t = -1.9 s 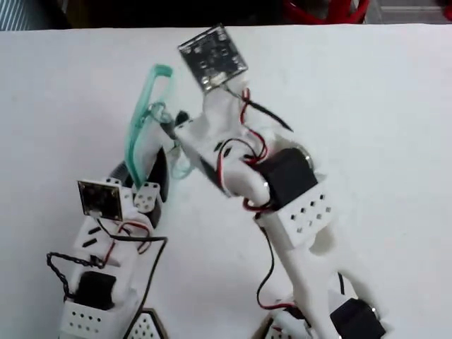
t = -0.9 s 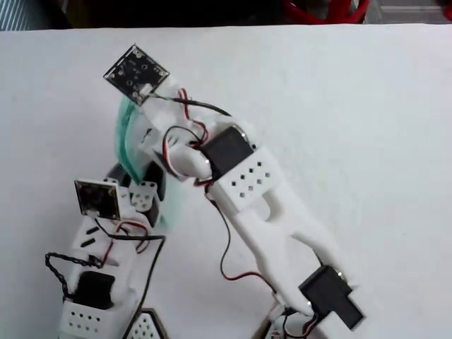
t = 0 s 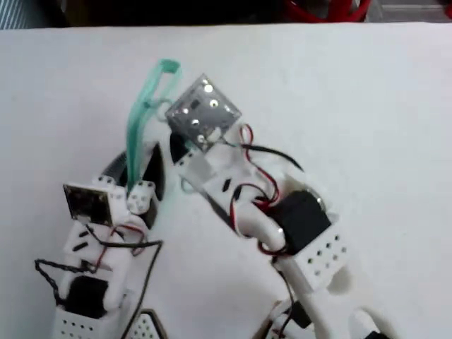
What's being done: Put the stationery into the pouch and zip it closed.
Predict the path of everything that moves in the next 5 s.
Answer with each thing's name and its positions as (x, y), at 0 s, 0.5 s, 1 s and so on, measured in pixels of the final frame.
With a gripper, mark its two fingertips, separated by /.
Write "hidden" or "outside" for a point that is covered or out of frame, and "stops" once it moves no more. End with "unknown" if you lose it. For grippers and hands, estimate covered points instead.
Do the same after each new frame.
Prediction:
clear zipper pouch with teal trim: (153, 140) (162, 148) (152, 167) (156, 169) (157, 169) (157, 170) (157, 171) (158, 171) (159, 169) (158, 161) (161, 156)
left gripper: (150, 141)/(158, 143) (166, 153)/(174, 157) (162, 151)/(171, 156) (153, 152)/(161, 154) (152, 152)/(160, 153) (154, 152)/(161, 153) (153, 153)/(161, 155) (155, 156)/(163, 158) (157, 156)/(165, 159) (154, 152)/(162, 153) (155, 151)/(163, 153)
right gripper: (171, 124)/(177, 119) (170, 121)/(177, 117) (157, 141)/(164, 136) (186, 118)/(193, 113) (206, 107)/(214, 102) (174, 132)/(190, 110) (150, 148)/(162, 114) (157, 148)/(162, 120) (166, 139)/(169, 127) (163, 118)/(168, 111) (173, 100)/(179, 94)

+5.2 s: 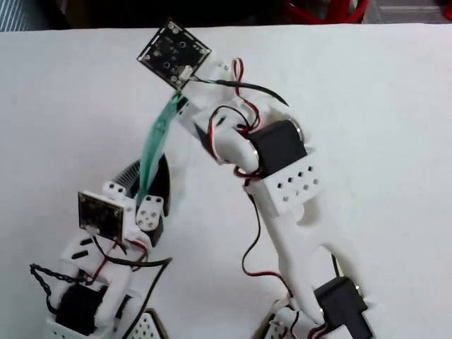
clear zipper pouch with teal trim: (162, 155) (163, 157) (165, 159) (164, 157) (172, 155) (169, 140) (163, 121) (170, 114) (196, 124) (203, 141) (210, 158)
left gripper: (157, 152)/(165, 153) (157, 154)/(165, 156) (158, 164)/(166, 166) (158, 164)/(165, 166) (162, 158)/(170, 160) (160, 138)/(168, 141) (156, 115)/(164, 119) (170, 109)/(176, 114) (210, 131)/(214, 135) (216, 147)/(219, 152) (222, 163)/(224, 169)
right gripper: (179, 94)/(186, 89) (183, 97)/(189, 93) (206, 87)/(213, 83) (209, 80)/(215, 76) (229, 73)/(236, 69) (250, 105)/(258, 99) (270, 145)/(280, 139) (295, 171)/(306, 165) (329, 174)/(338, 172) (335, 175)/(343, 173) (340, 175)/(348, 173)

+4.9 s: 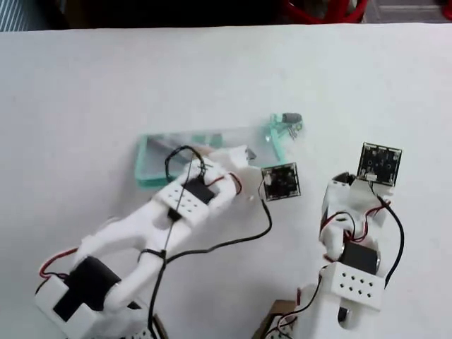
clear zipper pouch with teal trim: (209, 155) (213, 169) (215, 183) (215, 190) (214, 188) (214, 182) (214, 175) stops
left gripper: (220, 160)/(222, 165) (227, 176)/(228, 182) (211, 168)/(214, 188) (198, 183)/(201, 211) (195, 214)/(197, 241) (194, 208)/(196, 232) (168, 167)/(177, 180) (117, 149)/(129, 153) (100, 163)/(109, 163) (110, 182)/(119, 182) (121, 201)/(129, 200)
right gripper: (339, 175)/(347, 173) (342, 176)/(350, 174) (342, 176)/(350, 174) (342, 176)/(350, 174) (343, 177)/(351, 174) (344, 177)/(352, 174) (333, 175)/(342, 172) (314, 169)/(322, 166) (299, 181)/(306, 178) (288, 206)/(295, 202) (276, 230)/(283, 226)

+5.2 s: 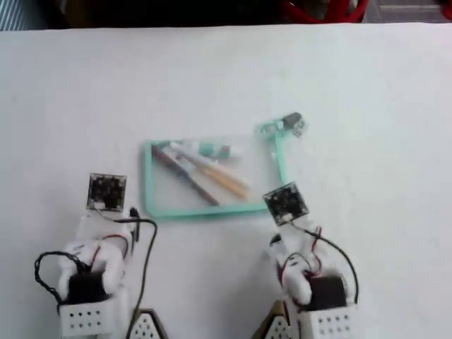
left gripper: (125, 209)/(133, 208) (126, 217)/(134, 215) (127, 224)/(135, 222) (127, 229)/(136, 227) stops
right gripper: (272, 240)/(279, 235) (278, 240)/(285, 235) (284, 240)/(291, 236) (287, 239)/(295, 236) stops

